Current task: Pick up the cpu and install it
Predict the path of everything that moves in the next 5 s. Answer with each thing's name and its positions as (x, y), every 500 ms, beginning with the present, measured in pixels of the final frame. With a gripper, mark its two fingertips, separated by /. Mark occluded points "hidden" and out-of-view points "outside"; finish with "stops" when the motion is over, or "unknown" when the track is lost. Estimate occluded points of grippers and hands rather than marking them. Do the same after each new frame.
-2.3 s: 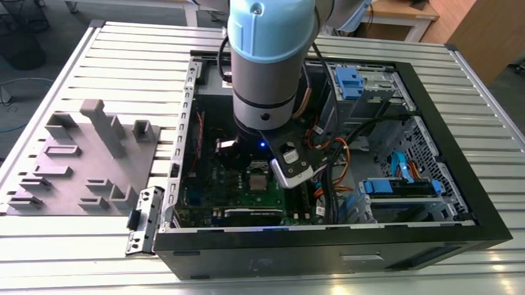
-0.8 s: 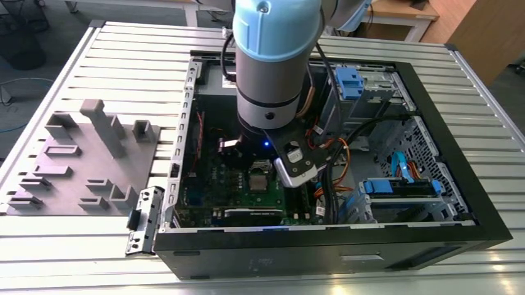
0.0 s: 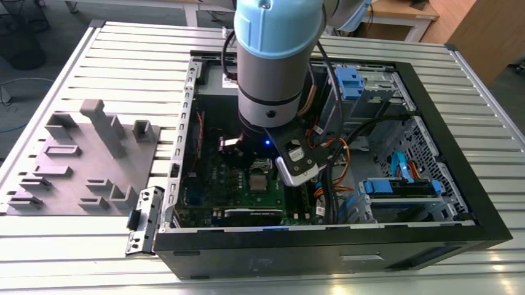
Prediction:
gripper: (275, 177)/(251, 177) (275, 177)/(252, 177) (276, 177)/(252, 177) (276, 177)/(252, 177) (272, 177)/(256, 177) (265, 177)/(262, 177) (264, 177)/(263, 177) (264, 177)/(263, 177) (264, 178)/(264, 178) (267, 179)/(267, 179) (272, 178)/(271, 178)

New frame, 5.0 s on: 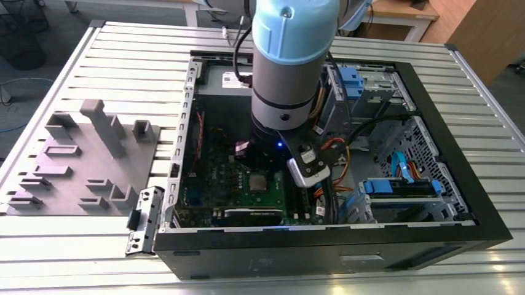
gripper: (272, 178)/(271, 178) (272, 178)/(272, 178) (272, 176)/(272, 176) (273, 173)/(273, 173) (277, 172)/(277, 172) (278, 172)/(278, 172) (278, 172)/(278, 172) (280, 172)/(280, 172) (281, 171)/(280, 171) (280, 168)/(280, 168) (280, 164)/(279, 164)

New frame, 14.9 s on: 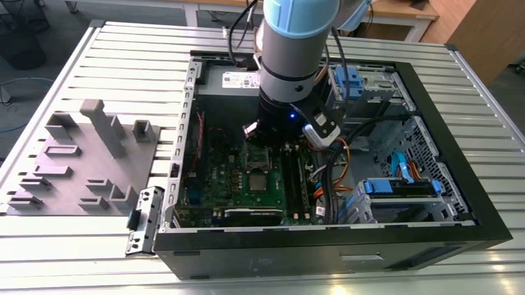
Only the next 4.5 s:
metal CPU socket cover: (258, 156) (258, 156) (258, 157) (258, 159) (258, 161) (258, 163) (258, 167) (258, 172) (258, 177) (258, 183)
gripper: (275, 154)/(275, 154) (276, 155)/(275, 155) (276, 158)/(276, 158) (277, 160)/(276, 160) (277, 164)/(277, 164) (277, 167)/(277, 167) (278, 171)/(278, 171) (281, 173)/(281, 173) stops

